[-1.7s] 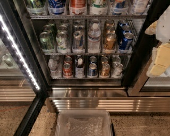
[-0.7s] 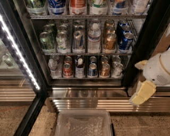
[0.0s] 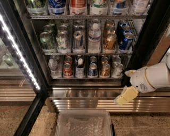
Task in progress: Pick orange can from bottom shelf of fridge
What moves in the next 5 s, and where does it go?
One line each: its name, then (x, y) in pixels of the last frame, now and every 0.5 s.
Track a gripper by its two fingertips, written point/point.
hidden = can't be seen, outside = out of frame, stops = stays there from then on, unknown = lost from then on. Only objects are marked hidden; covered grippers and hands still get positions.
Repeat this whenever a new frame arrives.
robot gripper: (115, 102)/(125, 73) (112, 102)/(122, 75) (105, 99)/(113, 76) (102, 98)/(109, 79) (101, 98)/(108, 80) (100, 94)/(105, 82) (101, 90)/(107, 79) (103, 86)/(112, 74) (102, 83)/(111, 71) (101, 82)/(110, 72) (100, 83)/(110, 72)

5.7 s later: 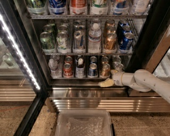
orange can: (105, 70) (104, 70) (103, 70) (103, 70) (102, 71) (102, 71) (102, 71) (102, 69) (101, 67) stops
robot gripper: (99, 84)/(110, 71) (97, 82)/(109, 70) (95, 80)/(108, 68) (95, 77)/(107, 67) (97, 73)/(105, 66) (97, 73)/(105, 66) (97, 73)/(105, 66) (97, 71)/(105, 64) (96, 69)/(105, 62) stops

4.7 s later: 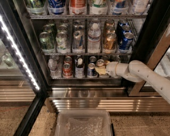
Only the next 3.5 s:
orange can: (100, 66) (101, 68) (103, 72) (105, 74) (108, 76) (110, 77) (110, 76) (110, 75)
robot gripper: (95, 68)/(105, 62) (96, 69)/(106, 63) (96, 72)/(108, 66) (99, 74)/(111, 68) (102, 77)/(114, 70) (104, 78)/(116, 71) (104, 76)/(117, 70) (104, 75)/(117, 69)

